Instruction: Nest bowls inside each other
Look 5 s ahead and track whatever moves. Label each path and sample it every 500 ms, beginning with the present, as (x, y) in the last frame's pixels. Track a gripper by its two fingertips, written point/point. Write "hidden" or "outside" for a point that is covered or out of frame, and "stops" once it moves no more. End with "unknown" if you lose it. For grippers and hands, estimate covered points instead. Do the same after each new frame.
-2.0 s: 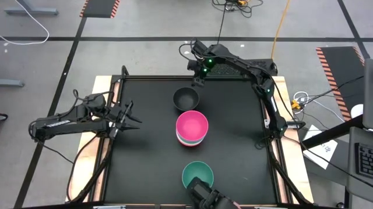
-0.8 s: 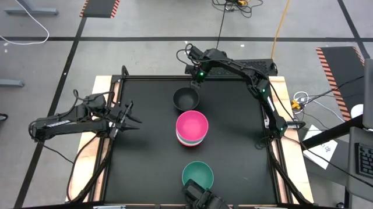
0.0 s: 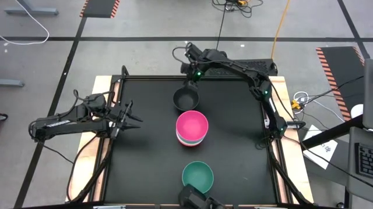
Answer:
black bowl: (186, 99) (186, 99) (186, 99) (186, 99) (186, 99) (186, 99) (186, 99) (186, 99) (186, 99) (184, 99) (177, 103)
left gripper: (141, 127)/(143, 121) (142, 124)/(144, 118) (157, 106)/(157, 100) (163, 94)/(163, 89) (168, 85)/(167, 81) (171, 92)/(172, 89) (173, 97)/(176, 92) (172, 98)/(176, 93) (173, 99)/(177, 95) (174, 100)/(177, 97) (172, 98)/(174, 96)
right gripper: (184, 86)/(189, 89) (196, 67)/(199, 75) (214, 80)/(213, 89) (219, 90)/(218, 99) (225, 96)/(224, 106) (225, 98)/(224, 106) (225, 102)/(224, 110) (224, 102)/(224, 110) (224, 102)/(224, 110) (224, 105)/(224, 113) (224, 107)/(224, 115)

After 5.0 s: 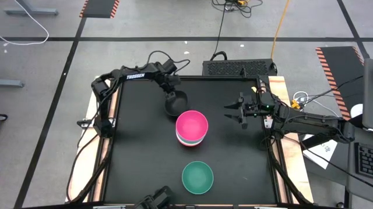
black bowl: (177, 103) (172, 95) (171, 101) (178, 116) (181, 119) (183, 122) (186, 124) (187, 122) (190, 120) stops
left gripper: (172, 98)/(174, 96) (166, 89)/(168, 88) (166, 94)/(167, 93) (174, 107)/(175, 108) (177, 110)/(179, 111) (180, 112)/(182, 114) (183, 114)/(184, 116) (184, 113)/(185, 115) (187, 111)/(188, 115) (185, 103)/(191, 100) (181, 98)/(186, 89)

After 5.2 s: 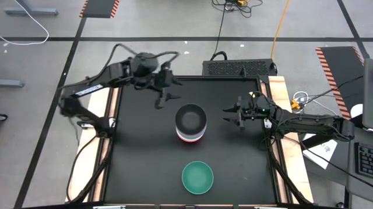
left gripper: (180, 97)/(182, 85) (161, 99)/(160, 87) (147, 103)/(144, 92) (142, 98)/(139, 89) (143, 98)/(140, 89) (143, 99)/(140, 90) (143, 100)/(140, 90) stops
right gripper: (223, 110)/(223, 118) (226, 109)/(226, 118) (233, 105)/(233, 114) (233, 123)/(236, 133) (226, 147)/(232, 157) (220, 160)/(224, 169) (214, 164)/(219, 171) (209, 168)/(213, 174) (208, 172)/(213, 175) (207, 174)/(212, 176) (207, 174)/(210, 174)

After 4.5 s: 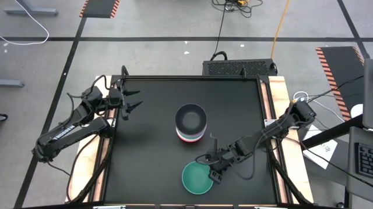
green bowl: (198, 178) (198, 178) (199, 179) (202, 176) (206, 160) (213, 123) (209, 108) (201, 105) (197, 113) (194, 117) (191, 119)
right gripper: (207, 174)/(212, 176) (207, 174)/(210, 174) (206, 174)/(209, 173) (207, 168)/(210, 167) (211, 151)/(214, 150) (220, 115)/(223, 114) (214, 102)/(217, 100) (206, 98)/(208, 96) (200, 104)/(202, 103) (196, 109)/(198, 107) (193, 112)/(197, 109)

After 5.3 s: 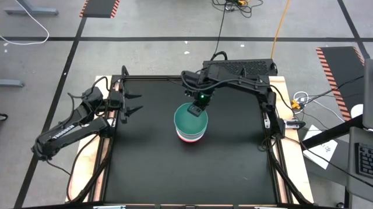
left gripper: (143, 106)/(142, 95) (143, 106)/(142, 96) (143, 106)/(142, 95) (147, 111)/(148, 100) (149, 107)/(149, 95) (151, 108)/(149, 96) (150, 107)/(148, 95) (150, 108)/(148, 96) (150, 111)/(149, 98) (149, 113)/(149, 101) (148, 116)/(148, 103)
right gripper: (193, 112)/(197, 108) (191, 105)/(196, 103) (203, 91)/(208, 94) (205, 96)/(205, 106) (221, 98)/(220, 106) (230, 101)/(228, 110) (232, 103)/(231, 111) (230, 106)/(230, 114) (224, 115)/(225, 124) (223, 119)/(226, 129) (224, 121)/(227, 131)

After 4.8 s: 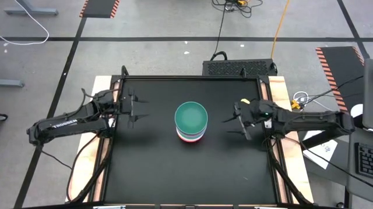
left gripper: (149, 115)/(149, 102) (147, 117)/(146, 104) (145, 118)/(144, 106) (144, 120)/(143, 108) (145, 120)/(144, 109) (145, 119)/(144, 110) (145, 117)/(144, 112) (145, 116)/(145, 115) stops
right gripper: (222, 122)/(226, 132) (226, 121)/(229, 130) (231, 119)/(233, 128) (234, 116)/(235, 124) (235, 108)/(235, 114) (235, 110)/(235, 116) (234, 113)/(234, 118) (233, 117)/(233, 118) stops

